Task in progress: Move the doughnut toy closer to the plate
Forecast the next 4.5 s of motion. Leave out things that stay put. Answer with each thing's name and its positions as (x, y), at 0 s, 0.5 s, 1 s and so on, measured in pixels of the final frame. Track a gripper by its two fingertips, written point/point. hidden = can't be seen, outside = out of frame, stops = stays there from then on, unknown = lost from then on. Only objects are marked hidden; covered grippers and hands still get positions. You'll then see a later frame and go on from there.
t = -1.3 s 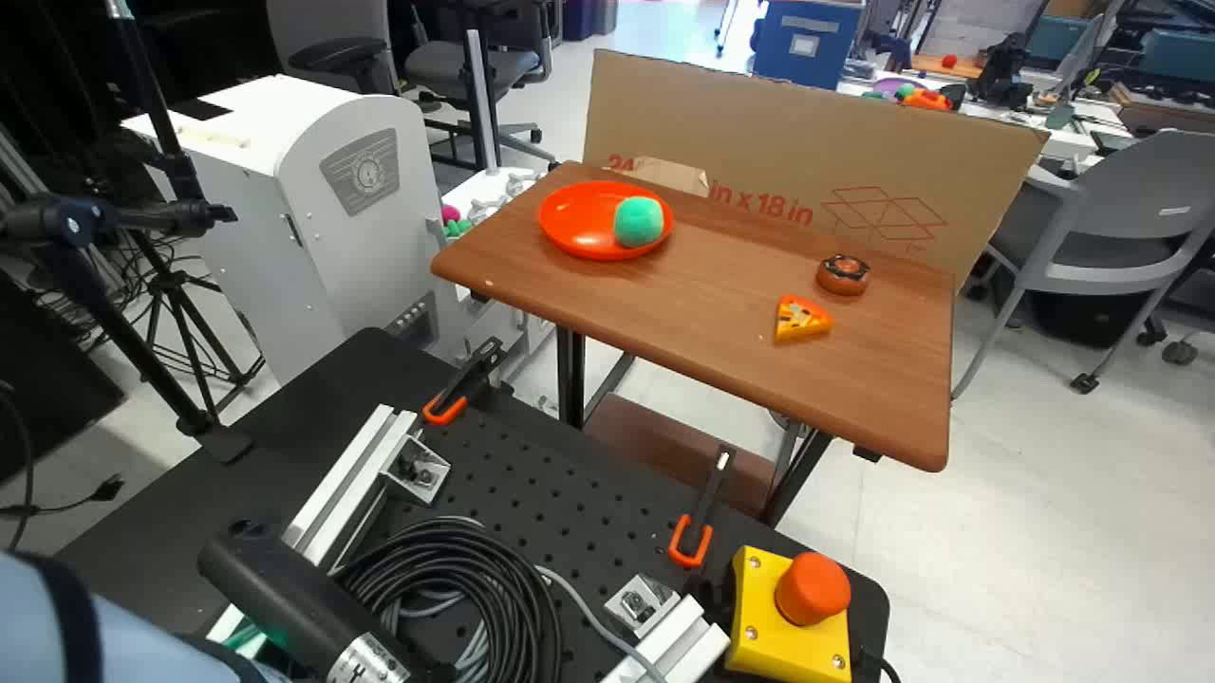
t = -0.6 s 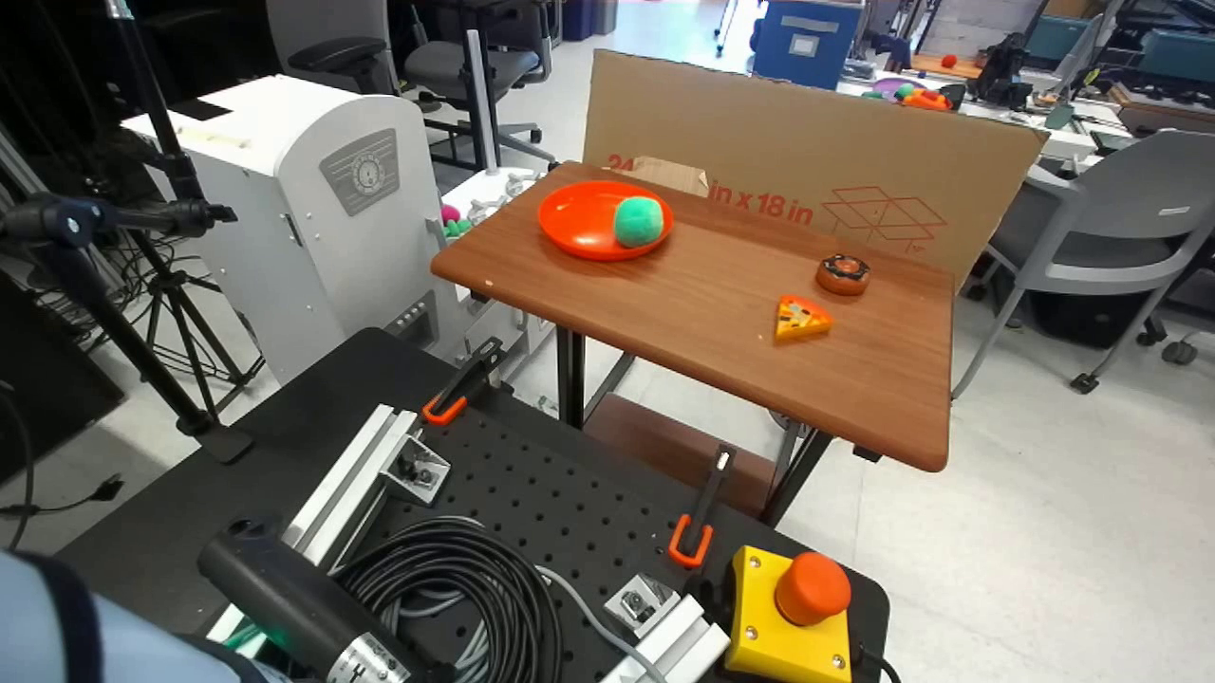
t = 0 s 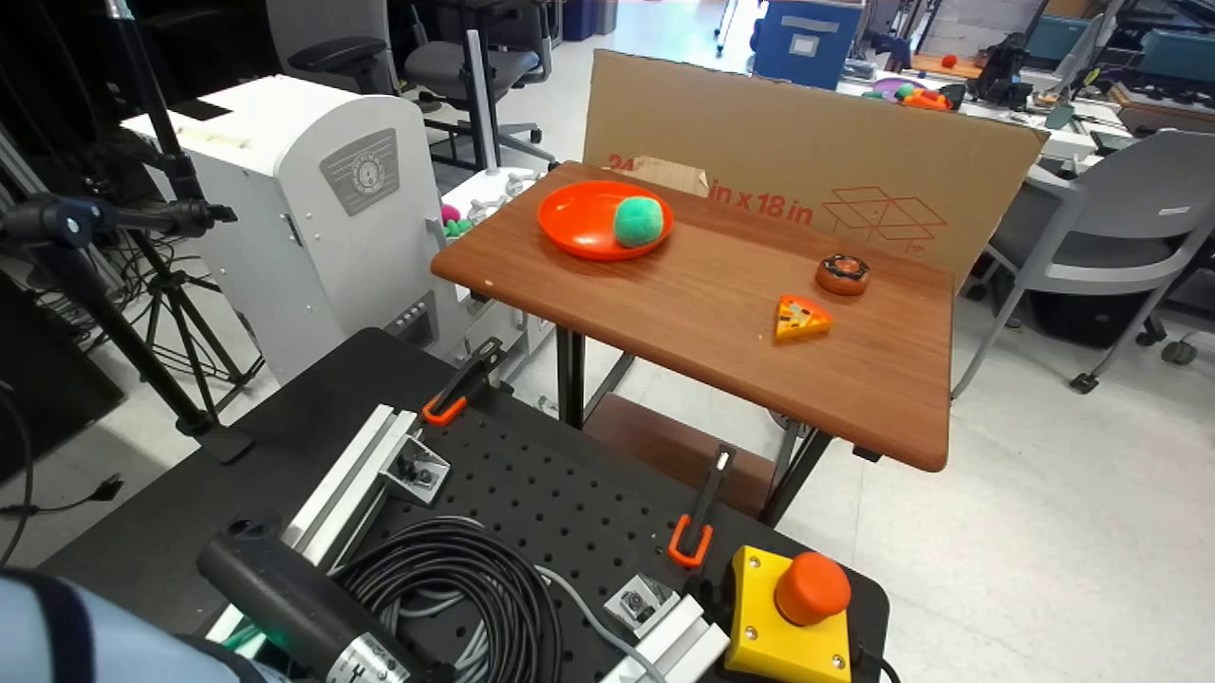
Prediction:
chocolate doughnut toy: (843, 275) (843, 275) (843, 275) (843, 275) (843, 275) (843, 275) (843, 275) (829, 225) (780, 226) (733, 230)
gripper: outside outside (900, 72)/(806, 42) (903, 194)/(825, 162) (906, 244)/(834, 214) (883, 278)/(816, 249) (868, 291)/(813, 269) (855, 249)/(807, 234) (775, 193)/(728, 187) (755, 243)/(711, 236)

